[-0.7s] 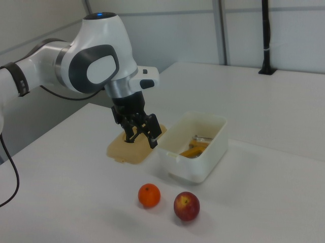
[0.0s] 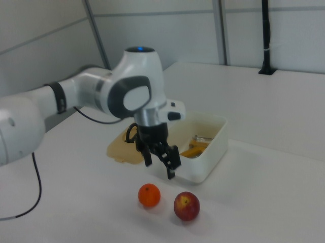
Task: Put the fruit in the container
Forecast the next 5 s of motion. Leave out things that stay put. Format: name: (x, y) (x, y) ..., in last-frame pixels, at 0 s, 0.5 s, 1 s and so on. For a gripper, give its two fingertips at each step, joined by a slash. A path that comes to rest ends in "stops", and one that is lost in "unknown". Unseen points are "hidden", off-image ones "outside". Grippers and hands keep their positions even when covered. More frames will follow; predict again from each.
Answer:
red apple: (187, 206) (189, 191) (191, 175) (190, 154) (186, 134) (189, 143) (193, 153) (194, 158) stops
orange: (149, 195) (149, 195) (149, 195) (149, 195) (149, 195) (149, 195) (149, 195) (148, 195) (145, 194) (159, 177) (173, 160)
gripper: (171, 177)/(150, 166) (194, 213)/(173, 202) (202, 212)/(183, 202) (199, 152)/(179, 147) (197, 138)/(178, 134) (188, 145)/(167, 140) (163, 173)/(140, 167) (156, 191)/(134, 185) (155, 198)/(135, 192) (161, 176)/(144, 172) (178, 129)/(160, 127)

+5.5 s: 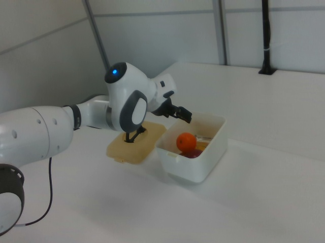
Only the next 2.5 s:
gripper: (189, 121)/(170, 116) (181, 135)/(161, 128) (156, 146)/(137, 138) (148, 138)/(129, 130) (151, 141)/(131, 133) (151, 142)/(132, 133)

